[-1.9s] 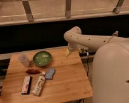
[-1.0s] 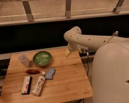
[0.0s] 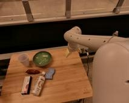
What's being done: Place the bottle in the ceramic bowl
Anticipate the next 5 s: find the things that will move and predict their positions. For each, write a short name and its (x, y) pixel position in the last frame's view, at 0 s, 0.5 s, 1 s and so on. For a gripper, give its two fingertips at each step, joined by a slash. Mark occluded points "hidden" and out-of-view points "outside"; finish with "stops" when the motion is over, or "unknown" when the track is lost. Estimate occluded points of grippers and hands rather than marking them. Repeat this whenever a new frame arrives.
white labelled plastic bottle: (39, 85) (39, 85) (39, 85) (39, 85) (39, 85) (39, 85) (39, 85) (39, 85) (41, 83) (42, 81) (41, 78)
blue sponge: (50, 74) (50, 74) (50, 74) (50, 74) (50, 74) (50, 74) (50, 74) (50, 74) (50, 74) (51, 74) (52, 77)
robot's right gripper: (67, 57)/(78, 53) (62, 59)/(74, 54) (50, 66)/(62, 59) (46, 69)/(58, 61) (46, 72)/(57, 64) (39, 84)/(51, 74) (30, 89)/(42, 78) (32, 86)/(45, 77) (36, 86)/(48, 78) (40, 84)/(44, 81) (42, 80)/(43, 79)

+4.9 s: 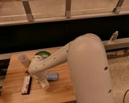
white labelled plastic bottle: (41, 79) (42, 73) (42, 68) (42, 63) (42, 60) (41, 58) (42, 57) (44, 56) (45, 56) (44, 56) (45, 56)
robot's right gripper: (42, 81)/(42, 80) (43, 75)/(44, 74) (47, 63)/(48, 63) (47, 59)/(47, 59) (41, 61)/(41, 60) (41, 58)/(42, 57) (41, 58)/(42, 57) (44, 56)/(45, 55) (44, 56)/(45, 56) (41, 58)/(47, 54) (39, 59)/(49, 53)

